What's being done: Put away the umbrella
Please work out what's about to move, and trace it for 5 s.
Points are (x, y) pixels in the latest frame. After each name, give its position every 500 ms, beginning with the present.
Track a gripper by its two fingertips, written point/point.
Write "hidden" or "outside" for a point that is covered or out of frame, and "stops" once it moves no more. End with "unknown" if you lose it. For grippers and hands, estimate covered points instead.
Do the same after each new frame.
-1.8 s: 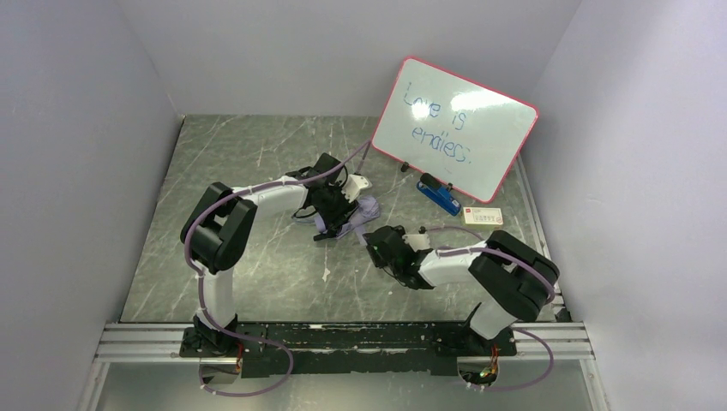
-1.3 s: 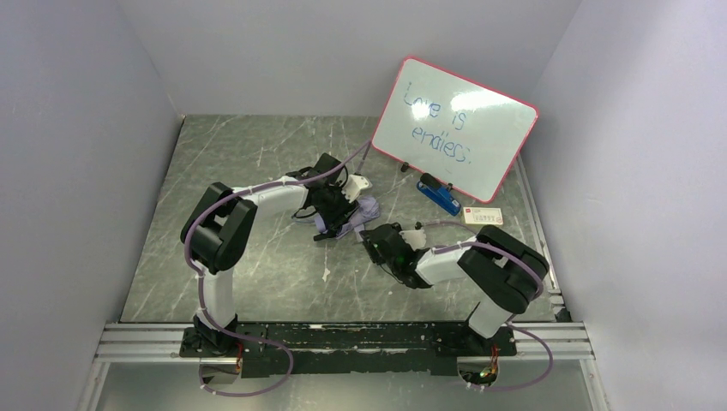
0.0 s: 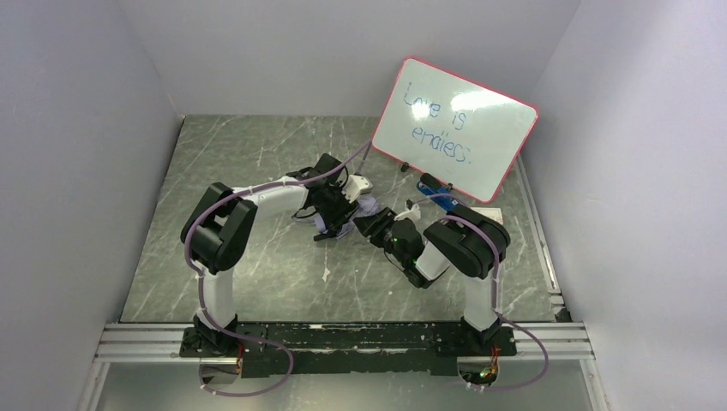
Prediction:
robot's right gripper: (356, 218)/(363, 223) (356, 217)/(365, 222) (355, 218)/(365, 223) (355, 222)/(364, 228) (352, 229)/(361, 235) (359, 233)/(362, 235) (363, 238)/(363, 238) (362, 244)/(362, 244) (364, 247)/(364, 247) (353, 237)/(353, 237) (355, 232)/(355, 232)

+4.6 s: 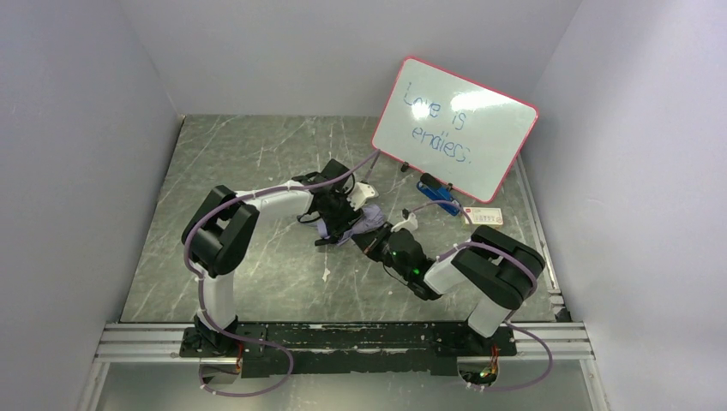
robot's right gripper: (353, 236)/(353, 236) (355, 230)/(355, 230) (356, 227)/(356, 227) (357, 223)/(357, 223) (355, 217)/(358, 220) (355, 214)/(357, 217) (355, 213)/(356, 215) (356, 212)/(357, 212) (355, 210)/(355, 210) (355, 208)/(355, 208) (372, 211)/(372, 212)

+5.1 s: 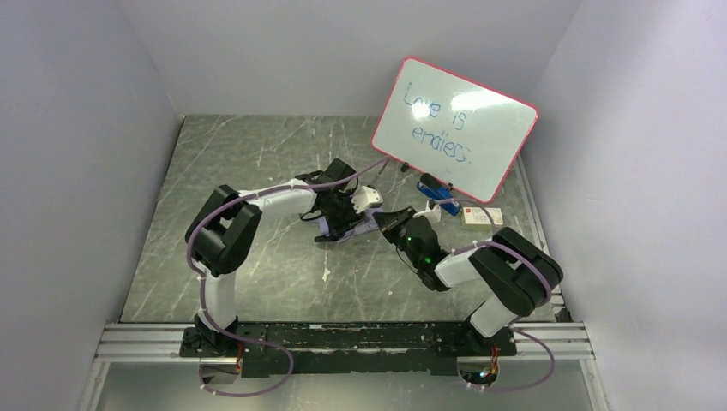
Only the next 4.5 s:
robot's left gripper: (344, 223)/(348, 235) (345, 226)/(349, 238) (345, 226)/(349, 238) (345, 226)/(349, 238) (345, 224)/(349, 236) (344, 216)/(349, 231) (331, 195)/(341, 217) (263, 150)/(293, 165) (235, 158)/(271, 165) (216, 180)/(252, 183)
robot's right gripper: (375, 212)/(376, 213) (364, 217)/(364, 217) (354, 213)/(354, 213) (358, 215)/(358, 215) (382, 220)/(383, 221) (393, 222)/(394, 222) (397, 224)/(400, 226) (395, 189)/(425, 197) (417, 189)/(453, 196) (436, 191)/(472, 201)

